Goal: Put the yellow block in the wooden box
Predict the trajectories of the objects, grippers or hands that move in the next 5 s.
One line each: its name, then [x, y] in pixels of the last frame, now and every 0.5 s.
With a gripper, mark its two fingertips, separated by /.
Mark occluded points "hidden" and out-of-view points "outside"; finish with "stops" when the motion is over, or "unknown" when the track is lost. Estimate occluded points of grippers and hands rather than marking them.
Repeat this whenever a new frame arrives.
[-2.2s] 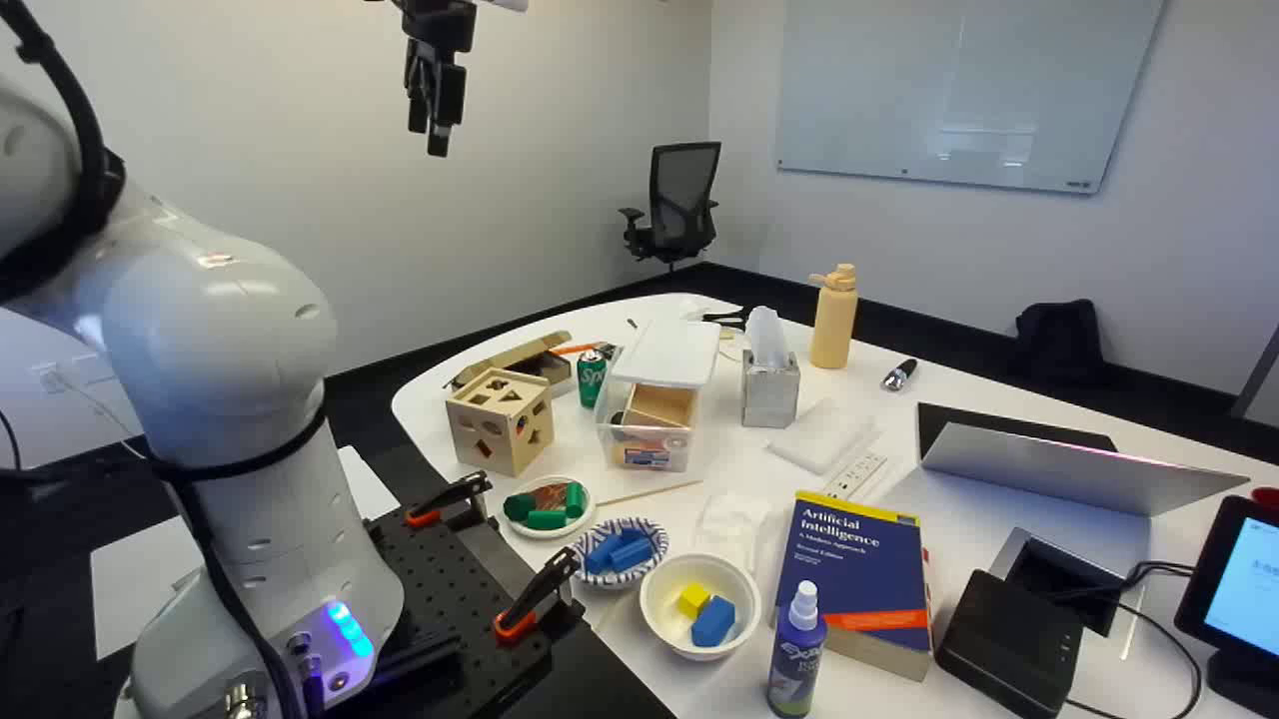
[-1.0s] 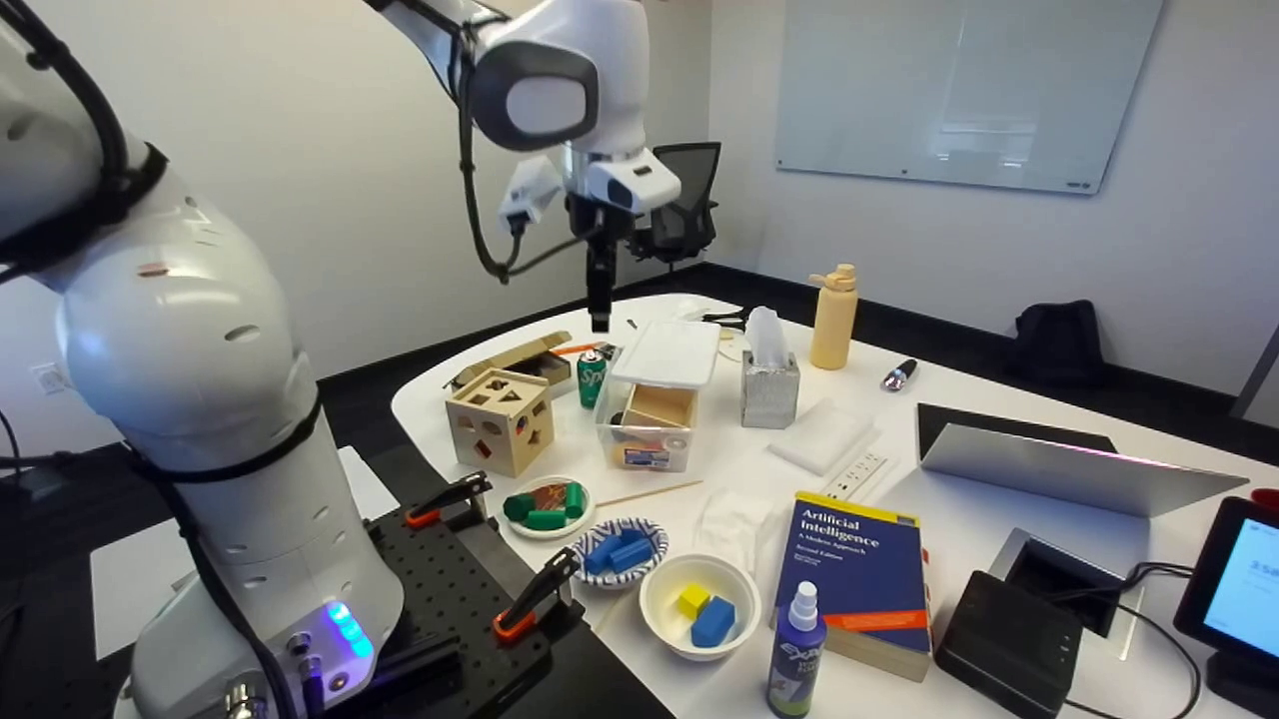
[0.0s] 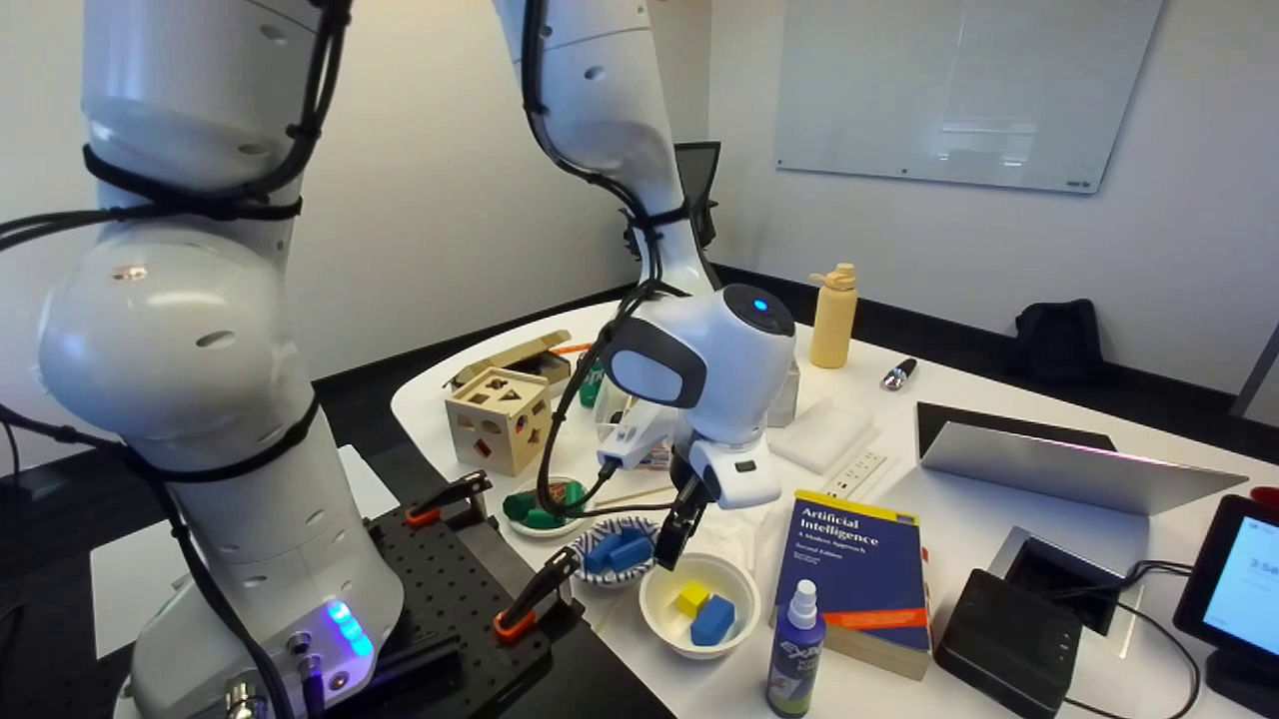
yellow block: [693, 599] [693, 599] [693, 599] [693, 599] [687, 580] [673, 548] [611, 474] [542, 406] [463, 363] [450, 353] [463, 369]
gripper: [669, 567]/[693, 517] [679, 601]/[705, 553] [681, 618]/[709, 570] [672, 624]/[696, 584] [684, 615]/[695, 598] [665, 558]/[673, 541] [608, 488]/[609, 473] [547, 411]/[540, 401] [459, 362]/[447, 357] [458, 355]/[444, 351] [470, 372]/[456, 367]

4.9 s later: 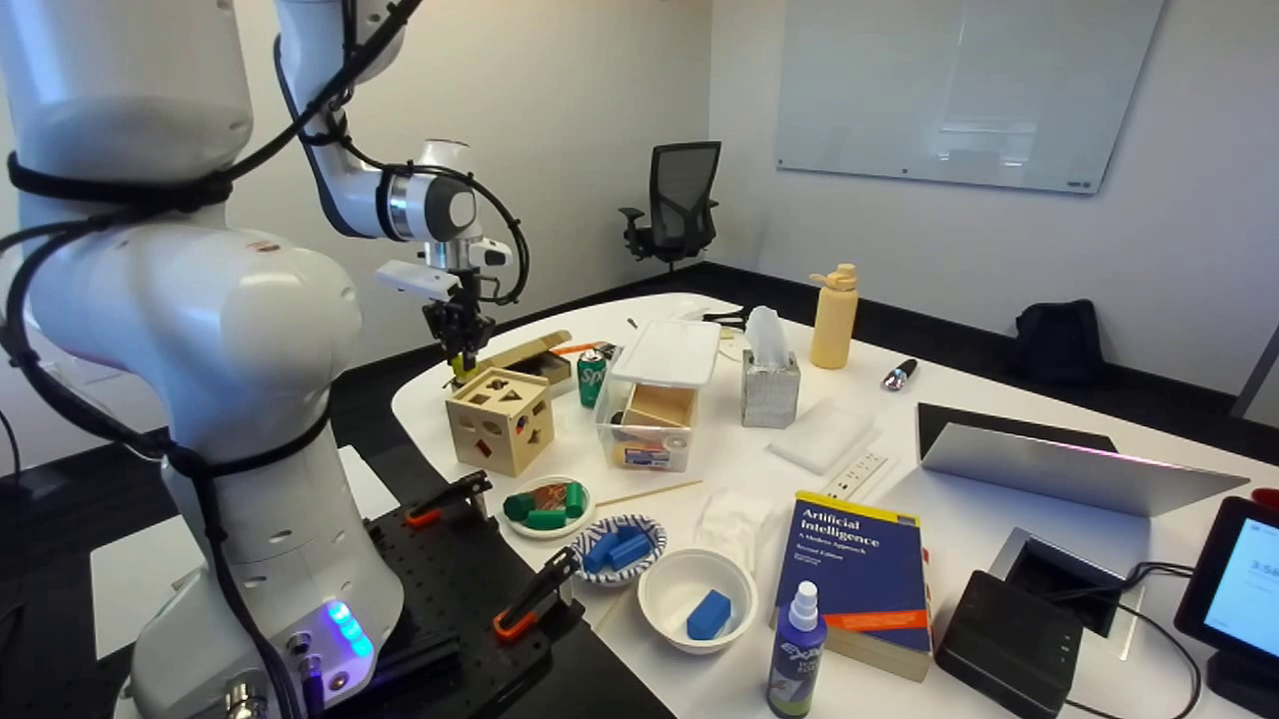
yellow block: [460, 365] [472, 378] [478, 387] [476, 391] [474, 391] hidden hidden hidden hidden hidden hidden
gripper: [469, 368]/[455, 363] [479, 381]/[465, 377] [484, 391]/[470, 387] [484, 393]/[471, 390] [480, 396]/[467, 393] [492, 395]/[463, 387] [504, 392]/[472, 380] [513, 393]/[482, 380] [524, 396]/[497, 383] [531, 397]/[504, 386] [536, 398]/[510, 391]

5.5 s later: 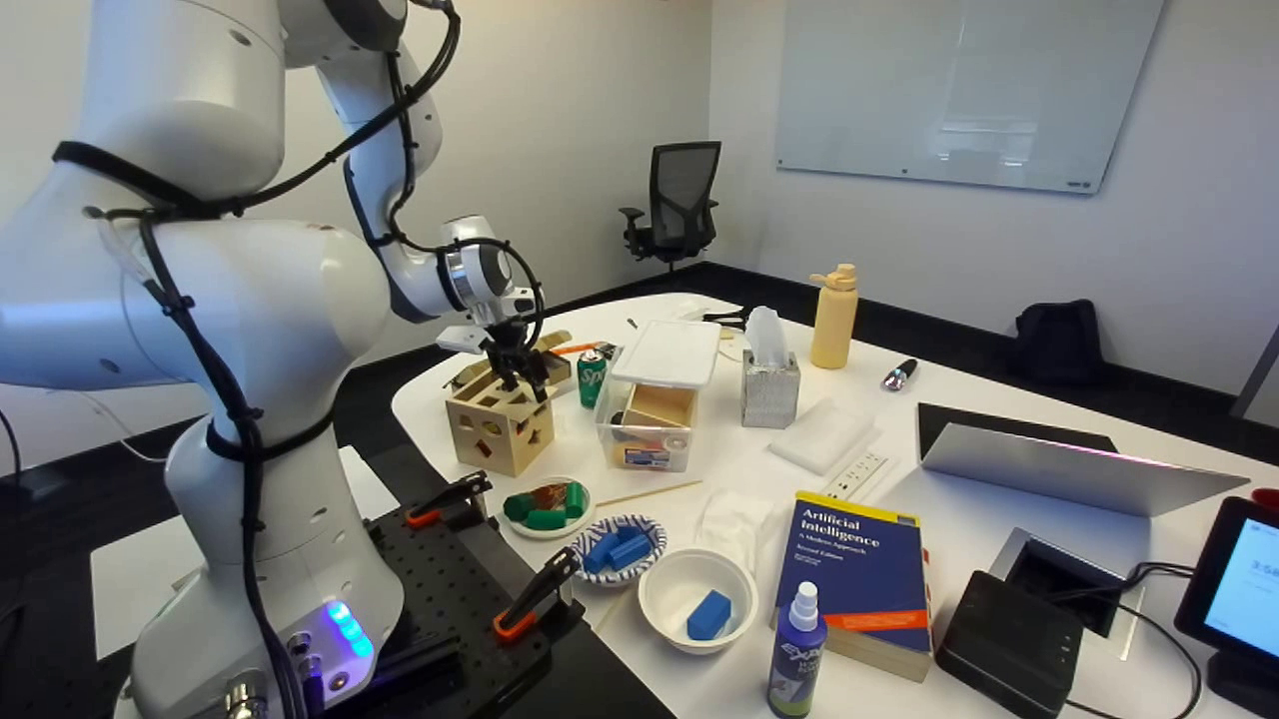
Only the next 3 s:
gripper: [542, 399]/[516, 392] [547, 399]/[521, 392] [554, 401]/[528, 395] [558, 403]/[533, 396] [558, 400]/[533, 394] [554, 396]/[530, 388] [550, 368]/[528, 356]

